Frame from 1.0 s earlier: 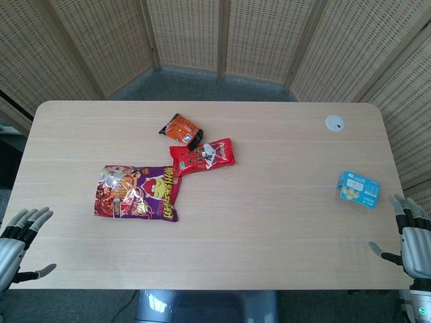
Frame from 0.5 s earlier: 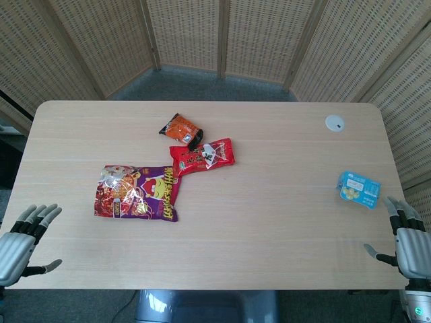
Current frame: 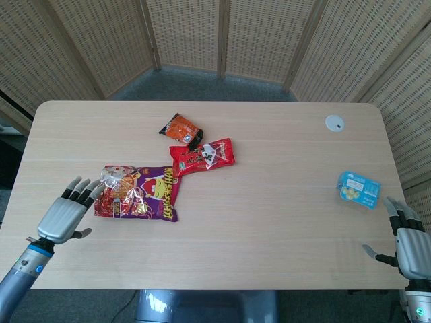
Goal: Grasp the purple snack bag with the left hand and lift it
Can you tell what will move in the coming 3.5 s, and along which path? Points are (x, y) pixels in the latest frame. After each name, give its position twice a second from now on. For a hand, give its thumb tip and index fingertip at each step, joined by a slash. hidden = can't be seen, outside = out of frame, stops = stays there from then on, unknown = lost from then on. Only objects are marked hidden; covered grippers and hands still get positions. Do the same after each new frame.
purple snack bag: (137, 192) (137, 192) (137, 192) (139, 191) (143, 190) (145, 186) (147, 184) (157, 172)
left robot hand: (91, 229)/(105, 185) (97, 225)/(121, 186) (94, 223)/(119, 187) (105, 212)/(123, 176) (117, 204)/(129, 175) (121, 196)/(129, 173) (126, 192)/(133, 174) (132, 181)/(140, 167)

